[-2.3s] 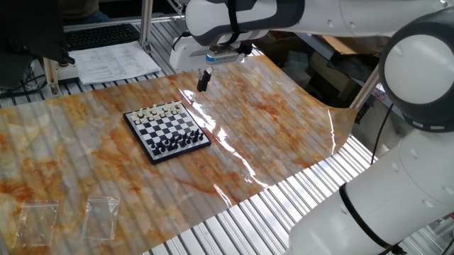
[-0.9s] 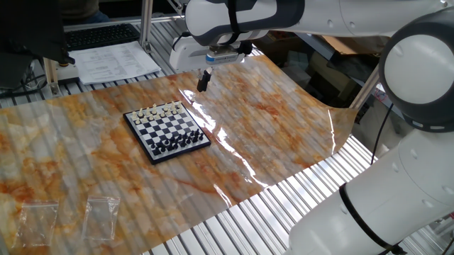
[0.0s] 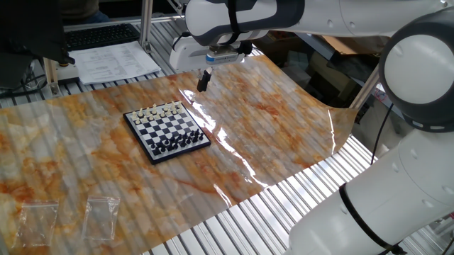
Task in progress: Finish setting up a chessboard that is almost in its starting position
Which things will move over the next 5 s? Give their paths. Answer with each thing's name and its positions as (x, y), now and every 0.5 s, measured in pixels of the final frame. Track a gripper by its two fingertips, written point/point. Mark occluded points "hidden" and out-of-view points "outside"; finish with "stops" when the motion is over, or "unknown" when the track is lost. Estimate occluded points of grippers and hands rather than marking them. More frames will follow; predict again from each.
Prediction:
gripper: (202, 90)/(202, 90) (201, 90)/(201, 90) (201, 91)/(201, 91) (199, 90)/(199, 90) (198, 91)/(198, 91) (196, 92)/(196, 92) (196, 93)/(196, 93) (197, 96)/(197, 96) (197, 97)/(197, 97) (193, 99)/(193, 99) (193, 99)/(193, 99)

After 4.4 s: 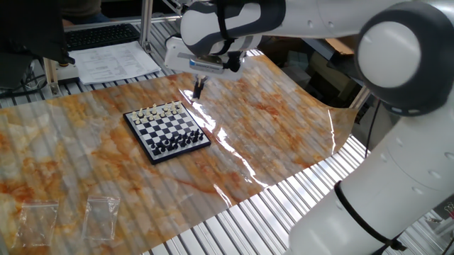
gripper: (196, 97)/(196, 97) (193, 99)/(193, 99) (193, 99)/(193, 99) (193, 98)/(193, 98) (193, 98)/(193, 98) (193, 99)/(193, 99) (192, 100)/(192, 100) (192, 101)/(192, 101) (191, 94)/(191, 94) (193, 84)/(193, 84) (194, 76)/(194, 76)

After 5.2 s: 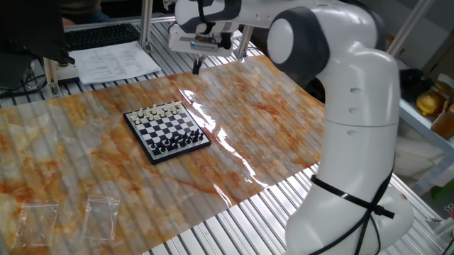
gripper: (196, 73)/(196, 73) (196, 73)/(196, 73) (197, 74)/(197, 74) (198, 74)/(198, 74) (198, 75)/(198, 75) (199, 79)/(199, 79) (198, 82)/(198, 82) (197, 89)/(197, 89) (194, 91)/(194, 91) stops

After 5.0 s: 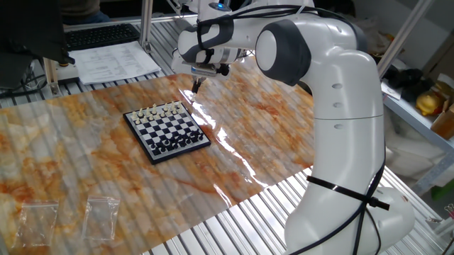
gripper: (194, 92)/(194, 92) (194, 92)/(194, 92) (194, 92)/(194, 92) (194, 92)/(194, 92) (194, 92)/(194, 92) (194, 92)/(194, 92) (194, 92)/(194, 92) (194, 92)/(194, 92) (194, 92)/(194, 92) (203, 95)/(182, 92) (203, 96)/(181, 92)

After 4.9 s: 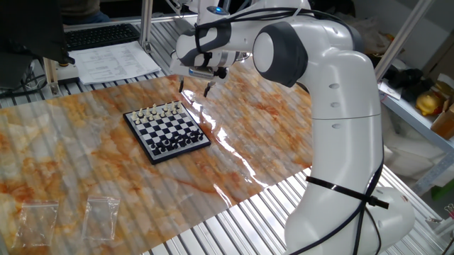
white chess piece: (194, 98) (194, 98) (194, 98) (194, 98) (194, 98) (194, 98) (193, 96) (192, 95) (188, 93) (183, 91) (176, 91)
gripper: (203, 96)/(181, 92) (203, 96)/(181, 92) (203, 95)/(182, 92) (203, 95)/(182, 92) (203, 95)/(182, 92) (193, 94)/(193, 94) (193, 93)/(193, 93) (191, 91)/(191, 91) (188, 89)/(188, 89) (181, 85)/(181, 85) (175, 86)/(175, 86)

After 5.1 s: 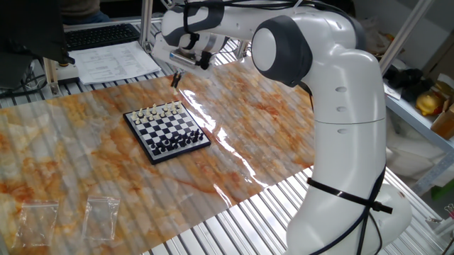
white chess piece: (175, 91) (170, 93) (167, 93) (168, 92) (168, 93) (165, 94) (159, 96) (158, 98) (158, 101) stops
gripper: (174, 86)/(174, 86) (168, 89)/(168, 89) (166, 88)/(166, 88) (167, 88)/(167, 88) (166, 88)/(166, 88) (165, 89)/(165, 89) (157, 92)/(157, 92) (157, 94)/(157, 94) (158, 98)/(158, 98) stops

